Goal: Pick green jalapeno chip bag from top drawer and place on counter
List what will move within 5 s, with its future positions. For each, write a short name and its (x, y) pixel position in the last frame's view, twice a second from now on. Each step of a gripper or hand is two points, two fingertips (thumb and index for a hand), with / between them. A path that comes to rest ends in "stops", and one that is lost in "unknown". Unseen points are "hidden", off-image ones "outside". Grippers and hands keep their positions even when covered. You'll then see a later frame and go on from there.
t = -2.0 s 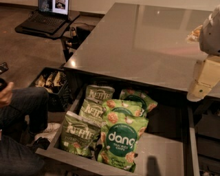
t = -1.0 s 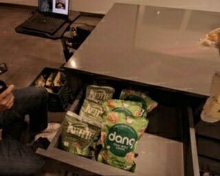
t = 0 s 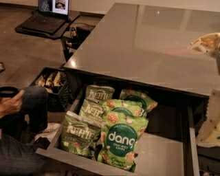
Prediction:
robot gripper: (198, 143)/(189, 47) (188, 144)/(180, 53) (174, 147)/(168, 62) (168, 150)/(162, 65) (162, 149)/(157, 67) (155, 149)/(151, 70) (139, 147)/(133, 80) (133, 149)/(129, 84) (120, 154)/(118, 95) (108, 159)/(107, 103) (98, 160)/(97, 106)
human hand: (23, 91)/(22, 100) (28, 83)/(26, 93) (27, 80)/(24, 90) (33, 84)/(30, 93) (38, 86)/(35, 95) (43, 88)/(40, 97) (12, 89)/(8, 99) (19, 92)/(16, 101) (22, 93)/(18, 101) (17, 91)/(13, 100) (20, 90)/(16, 99)

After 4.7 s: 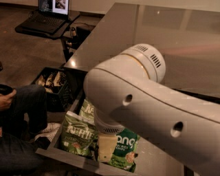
green Kettle jalapeno chip bag: (80, 135) (80, 135) (80, 135) (80, 135) (80, 135) (80, 135) (80, 133) (80, 130) (82, 127) (82, 123) (81, 120)
robot gripper: (104, 161)/(103, 105) (95, 160)/(94, 106) (85, 160)/(86, 108) (79, 157)/(81, 108) (82, 152)/(82, 108) (82, 143)/(82, 119) (81, 135)/(81, 124) (81, 129)/(82, 125) (83, 126)/(84, 122) (84, 122)/(84, 118) (83, 119)/(83, 114)
human hand: (15, 90)/(12, 100) (22, 89)/(18, 98) (28, 88)/(25, 97) (33, 90)/(30, 97) (31, 95)/(29, 100) (22, 95)/(22, 100) (10, 93)/(12, 98) (2, 92)/(4, 97) outside outside outside

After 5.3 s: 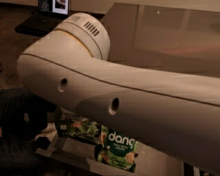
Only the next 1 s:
green Kettle jalapeno chip bag: (78, 114) (79, 113) (82, 109)
robot gripper: (80, 112)/(80, 108) (82, 110)/(83, 106) (90, 105)/(90, 100)

